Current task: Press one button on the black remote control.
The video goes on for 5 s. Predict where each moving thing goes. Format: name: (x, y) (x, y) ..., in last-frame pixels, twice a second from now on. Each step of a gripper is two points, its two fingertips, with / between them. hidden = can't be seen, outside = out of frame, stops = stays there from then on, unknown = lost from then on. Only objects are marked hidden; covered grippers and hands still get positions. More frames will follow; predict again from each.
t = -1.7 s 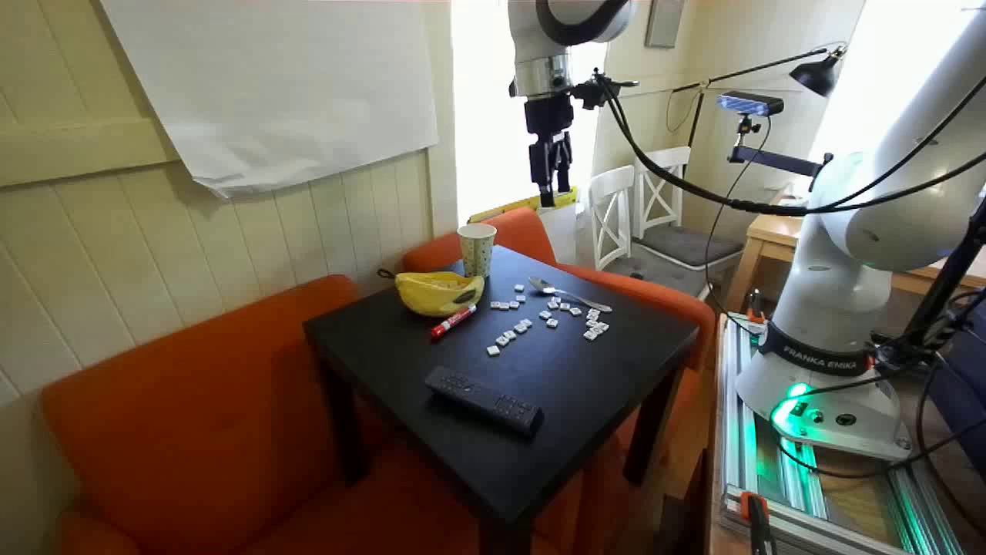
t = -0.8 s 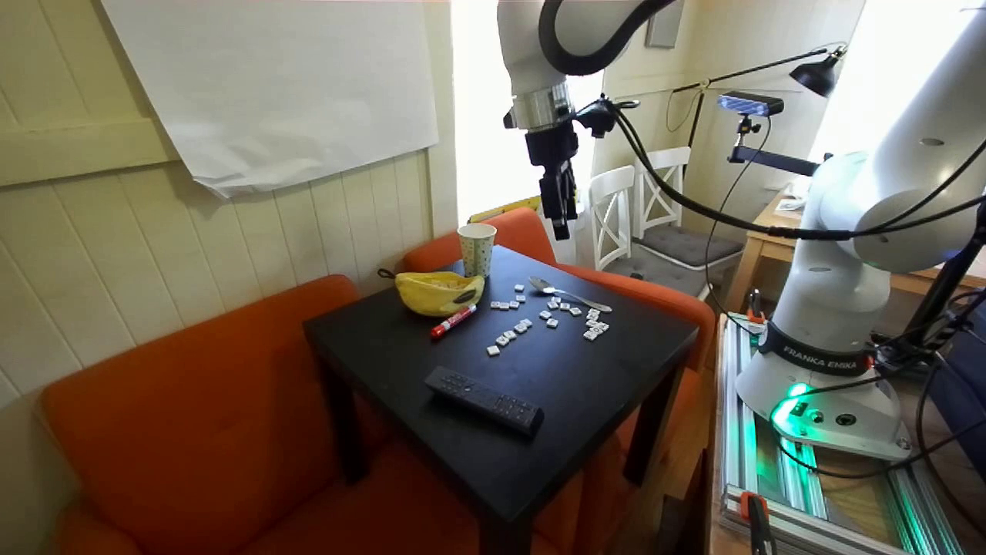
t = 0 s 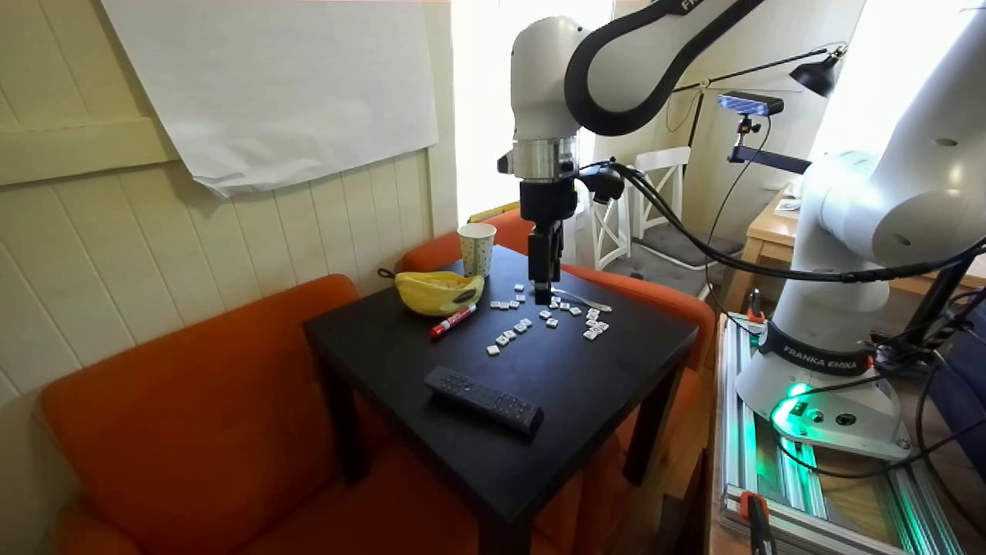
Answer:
gripper: (553, 282)/(544, 304) (552, 284)/(543, 307) (507, 298)/(495, 324) (533, 311)/(527, 341) (551, 337)/(546, 356) (524, 356)/(523, 357) (529, 364)/(529, 365) (533, 382)/(533, 383) (525, 395)/(525, 396) (523, 398)/(522, 398) (532, 396)/(532, 397)

